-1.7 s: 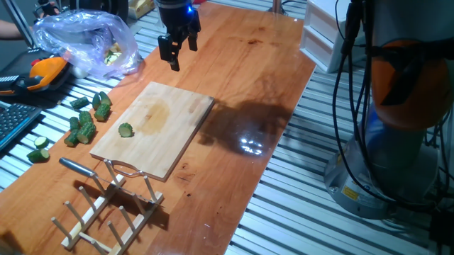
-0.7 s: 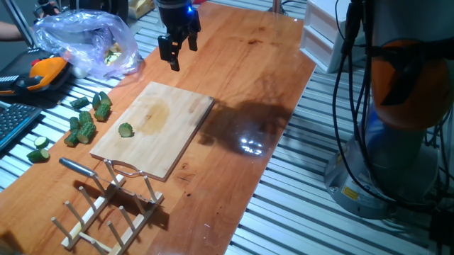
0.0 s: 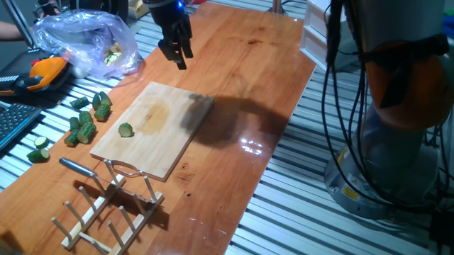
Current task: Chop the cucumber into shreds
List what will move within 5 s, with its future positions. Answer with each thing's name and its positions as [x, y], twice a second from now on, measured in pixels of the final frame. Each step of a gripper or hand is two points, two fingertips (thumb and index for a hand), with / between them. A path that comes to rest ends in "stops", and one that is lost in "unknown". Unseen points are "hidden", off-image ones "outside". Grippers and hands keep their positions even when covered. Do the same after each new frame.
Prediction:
gripper: [181, 68]/[188, 58] [184, 66]/[186, 62] [185, 64]/[185, 64] [185, 64]/[185, 64] [185, 63]/[185, 63] [176, 63]/[176, 63] [157, 63]/[157, 63] [156, 87]/[156, 87] [144, 101]/[144, 101] [130, 114]/[130, 114] [114, 135]/[115, 134]

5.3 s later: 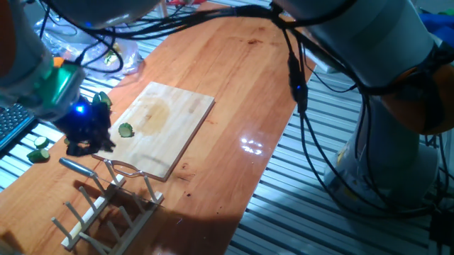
steel cleaver: [112, 186] [112, 186] [112, 186] [112, 186] [112, 186] [112, 184] [113, 180] [114, 175] [116, 169] [118, 153] [120, 135]
gripper: [108, 145]/[110, 141] [106, 162]/[108, 158] [104, 181]/[111, 170] [104, 185]/[110, 174] [105, 187]/[111, 175] [109, 186]/[113, 177] [115, 182]/[116, 180] [114, 179]/[115, 178] [112, 166]/[113, 165] [120, 145]/[121, 144] [120, 121]/[121, 120]

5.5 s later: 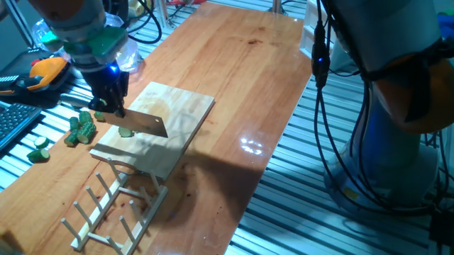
steel cleaver: [123, 118] [121, 118] [119, 120] [117, 123] [115, 126] [112, 128] [118, 119] [125, 114] [128, 117] [135, 117] [136, 118]
cucumber piece: [126, 130] [126, 130] [126, 130] hidden hidden [145, 128] stops
human hand: outside outside [117, 137]/[126, 130] [128, 135]/[140, 127] [131, 135]/[143, 127] outside outside outside outside outside outside
gripper: [119, 114]/[119, 113] [116, 116]/[116, 115] [115, 116]/[115, 116] [113, 119]/[113, 119] [111, 120]/[112, 119] [106, 125]/[106, 124] [114, 113]/[114, 113] [122, 110]/[123, 110] [127, 114]/[128, 113] [135, 114]/[136, 114] [135, 115]/[135, 114]

